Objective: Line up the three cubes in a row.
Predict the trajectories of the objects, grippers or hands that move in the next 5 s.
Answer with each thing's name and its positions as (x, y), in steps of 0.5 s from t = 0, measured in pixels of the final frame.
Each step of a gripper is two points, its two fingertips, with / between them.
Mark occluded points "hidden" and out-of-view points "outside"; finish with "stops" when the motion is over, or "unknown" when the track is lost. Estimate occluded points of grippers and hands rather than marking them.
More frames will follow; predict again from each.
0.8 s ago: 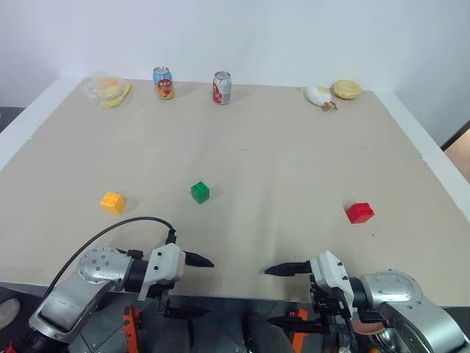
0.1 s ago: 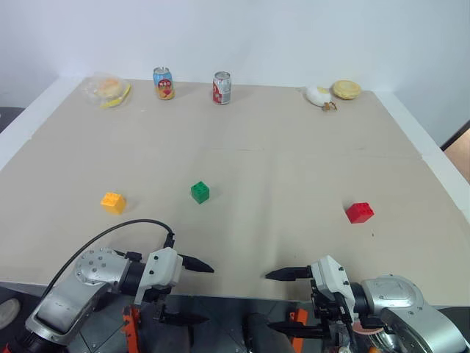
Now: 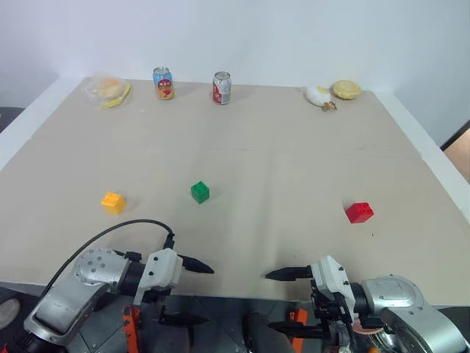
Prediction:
red cube: (360, 213) (360, 213) (361, 212) (362, 211) (318, 213) (285, 229) (283, 238) stops
green cube: (200, 192) (200, 192) (200, 192) (200, 192) (200, 192) (200, 192) (200, 192) (200, 192) (200, 192) (204, 197) (224, 223)
left gripper: (214, 272)/(209, 320) (237, 182)/(251, 218) (262, 177)/(279, 213) (287, 172)/(307, 208) (258, 186)/(272, 223) (228, 202)/(236, 240) (222, 205)/(231, 244) (209, 188)/(223, 218) (198, 176)/(214, 197) (203, 190)/(216, 206) (225, 215)/(234, 234)
right gripper: (264, 277)/(267, 325) (339, 162)/(311, 178) (351, 181)/(329, 191) (363, 200)/(347, 204) (317, 204)/(307, 216) (277, 219)/(277, 237) (271, 228)/(276, 251) (263, 197)/(264, 228) (254, 165)/(247, 198) (254, 164)/(245, 197) (267, 188)/(261, 223)

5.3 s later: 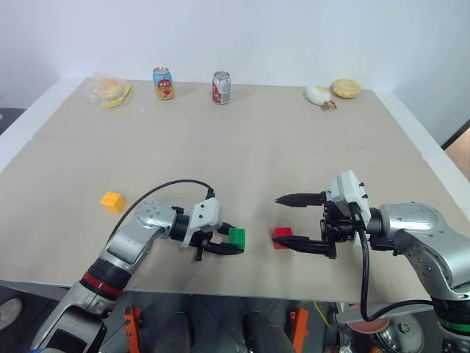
yellow cube: (113, 203) (113, 203) (113, 203) hidden hidden (113, 203) (111, 203) (135, 207) (188, 220) (197, 232) (200, 234)
left gripper: (239, 231)/(244, 252) (244, 229)/(248, 250) (246, 228)/(246, 258) (194, 187)/(207, 211) (144, 166)/(168, 181) (118, 186)/(143, 197) (107, 197)/(132, 204) (133, 202)/(150, 210) (191, 213)/(199, 232) (200, 224)/(206, 245) (203, 226)/(209, 246)
right gripper: (275, 201)/(271, 239) (276, 202)/(271, 240) (276, 203)/(271, 240) (257, 181)/(250, 218) (235, 167)/(228, 203) (216, 172)/(210, 210) (210, 174)/(203, 211) (223, 180)/(218, 219) (248, 196)/(246, 237) (255, 195)/(248, 235) (256, 195)/(248, 235)

